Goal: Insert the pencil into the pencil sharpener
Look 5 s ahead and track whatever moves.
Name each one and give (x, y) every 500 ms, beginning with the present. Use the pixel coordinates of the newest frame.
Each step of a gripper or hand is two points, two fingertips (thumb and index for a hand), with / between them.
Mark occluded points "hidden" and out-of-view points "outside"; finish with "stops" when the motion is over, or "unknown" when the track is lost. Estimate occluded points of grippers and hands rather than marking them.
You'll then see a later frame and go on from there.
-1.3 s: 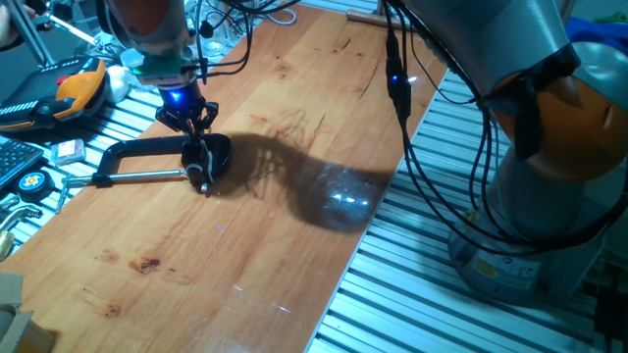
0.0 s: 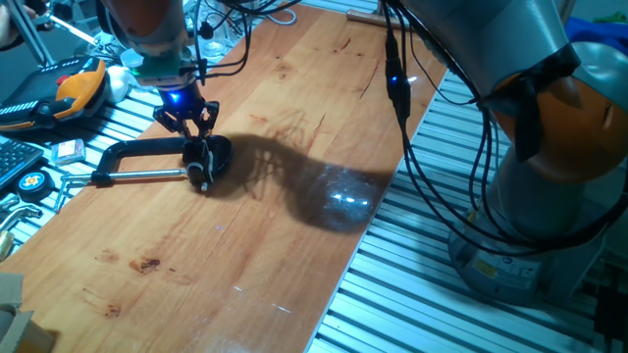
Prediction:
human hand: (20, 20)/(12, 5) (20, 17)/(13, 4) (19, 16)/(13, 4) (17, 19)/(11, 7) (14, 23)/(8, 10) (13, 24)/(7, 12) outside (49, 24)/(43, 16) (51, 20)/(46, 13) (48, 13)/(44, 7) (47, 11)/(43, 6)
gripper: (190, 140)/(203, 139) (188, 135)/(201, 134) (189, 124)/(199, 123) (199, 117)/(199, 117) (203, 115)/(203, 115) (203, 115)/(203, 115) (204, 115)/(204, 115) (204, 115)/(204, 115) (203, 111)/(203, 111) (205, 101)/(205, 101) (207, 95)/(207, 95)

